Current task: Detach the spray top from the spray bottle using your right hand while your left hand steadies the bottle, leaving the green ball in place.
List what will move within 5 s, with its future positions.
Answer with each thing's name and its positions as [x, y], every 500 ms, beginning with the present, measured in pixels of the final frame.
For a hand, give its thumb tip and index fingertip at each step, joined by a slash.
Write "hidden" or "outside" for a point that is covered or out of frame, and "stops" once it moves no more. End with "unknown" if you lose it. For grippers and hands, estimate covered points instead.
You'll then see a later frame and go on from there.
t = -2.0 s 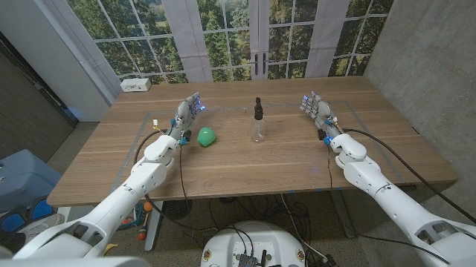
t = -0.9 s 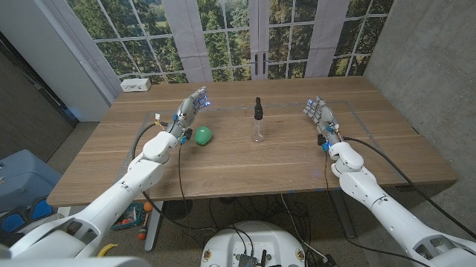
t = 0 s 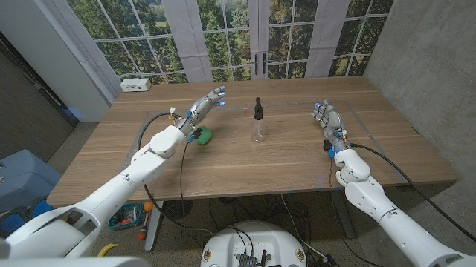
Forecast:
left robot hand: [224, 93]/[224, 88] [236, 99]/[235, 89] [242, 106]/[241, 94] [247, 115]/[246, 101] [251, 123]/[250, 108] [254, 127]/[254, 114] [258, 131]/[258, 119] [260, 132]/[260, 121] [260, 129]/[260, 119] [259, 125]/[260, 115] [258, 121]/[260, 110]
right robot hand: [326, 101]/[318, 104] [330, 102]/[322, 105] [334, 103]/[325, 106] [337, 104]/[328, 108] [340, 105]/[330, 109] [342, 106]/[331, 109] [343, 106]/[333, 110] [344, 106]/[333, 110] [341, 106]/[332, 109] [333, 105]/[328, 106] [326, 103]/[323, 101]

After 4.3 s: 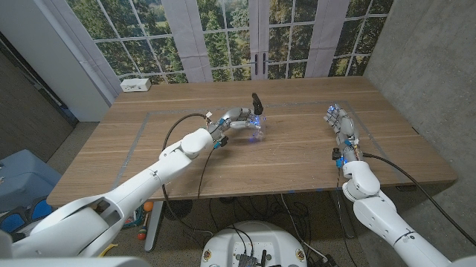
clear plastic bottle: [258, 127] [258, 123] [258, 119] [257, 115] [259, 114] [260, 114] [262, 115] stops
black spray top with tube: [257, 106] [260, 103] [263, 101] [266, 98] [269, 99] [272, 100] [274, 101] [277, 103] stops
left robot hand: [260, 127]/[260, 117] [259, 123]/[260, 112] [258, 119]/[261, 107] [257, 115]/[261, 102] [257, 114]/[263, 102] [258, 114]/[265, 102] [260, 115]/[267, 102] stops
right robot hand: [336, 105]/[330, 108] [329, 103]/[325, 103] [322, 101]/[319, 98] [315, 99]/[314, 93] [309, 98]/[306, 93] [302, 97]/[298, 93] [295, 98]/[291, 94] [287, 98]/[289, 94] [279, 100]/[286, 93] [273, 104]/[283, 92] [276, 108]/[280, 93]

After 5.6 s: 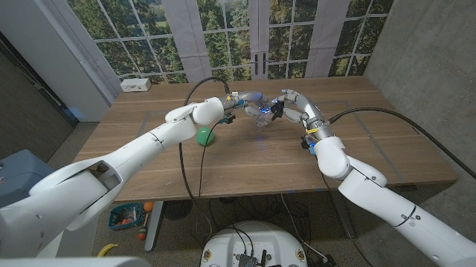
black spray top with tube: [277, 109] [274, 107] [274, 105] [277, 102] [277, 99] [277, 98] [278, 99] [279, 100] [278, 104] [276, 102] [272, 97]
left robot hand: [262, 116]/[269, 104] [261, 116]/[269, 104] [260, 115]/[267, 102] [260, 113]/[266, 101] [260, 111]/[267, 99] [260, 110]/[267, 99] [261, 111]/[268, 100] [262, 112]/[270, 101] [261, 113]/[268, 103] [258, 113]/[265, 101] [254, 109]/[262, 97]
right robot hand: [281, 110]/[274, 101] [281, 107]/[278, 93] [284, 97]/[280, 93] [281, 93]/[292, 87] [281, 100]/[290, 90] [283, 102]/[291, 89] [286, 95]/[297, 86] [286, 91]/[299, 86] [283, 87]/[298, 86] [286, 85]/[293, 91] [283, 93]/[288, 89]

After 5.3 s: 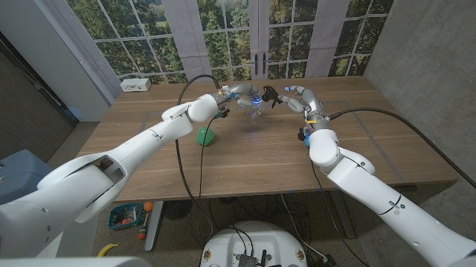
right robot hand: [281, 97]/[286, 88] [273, 93]/[276, 90] [272, 95]/[271, 92] [271, 99]/[268, 94] [273, 99]/[274, 92] [280, 97]/[283, 86] [280, 100]/[282, 89] [278, 94]/[282, 82] [275, 85]/[281, 73] [269, 85]/[281, 73] [268, 88]/[283, 77]

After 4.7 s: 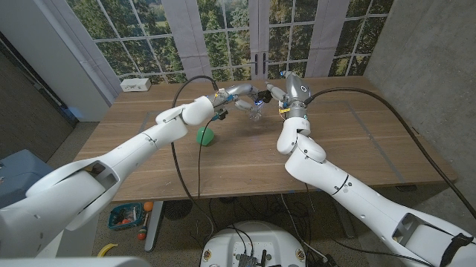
black spray top with tube: [265, 96] [269, 95] [274, 96] [272, 95] [269, 94] [273, 89] [277, 84] [282, 80] [294, 78] [301, 76] [302, 77]
right robot hand: [267, 85]/[281, 73] [269, 90]/[284, 79] [273, 97]/[284, 87] [271, 101]/[280, 93] [268, 98]/[277, 91] [272, 93]/[280, 87] [276, 89]/[284, 83] [281, 84]/[289, 80] [289, 81]/[299, 77] [296, 80]/[308, 76] [300, 82]/[311, 78]

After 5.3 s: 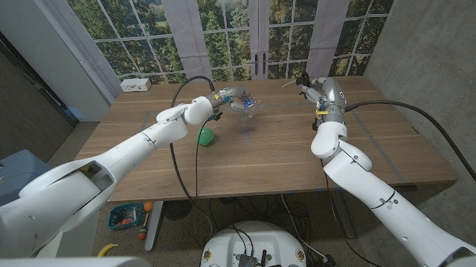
clear plastic bottle: [249, 110] [244, 111] [238, 113] stops
black spray top with tube: [302, 81] [300, 89] [299, 98] [298, 109] [298, 117] [301, 122] [300, 126] stops
left robot hand: [245, 109]/[251, 97] [240, 110]/[244, 99] [235, 112]/[237, 101] [233, 114]/[233, 104] [231, 116]/[233, 106] [229, 116]/[233, 106] [233, 114]/[235, 99] [238, 112]/[233, 95] [239, 106]/[229, 88] [234, 94]/[226, 82] [224, 87]/[221, 79]
right robot hand: [300, 86]/[310, 82] [298, 93]/[308, 90] [296, 100]/[307, 97] [296, 109]/[306, 107] [296, 115]/[304, 113] [298, 120]/[303, 116] [298, 118]/[309, 114] [299, 114]/[311, 110] [298, 107]/[311, 105] [296, 98]/[309, 101] [299, 89]/[304, 97]

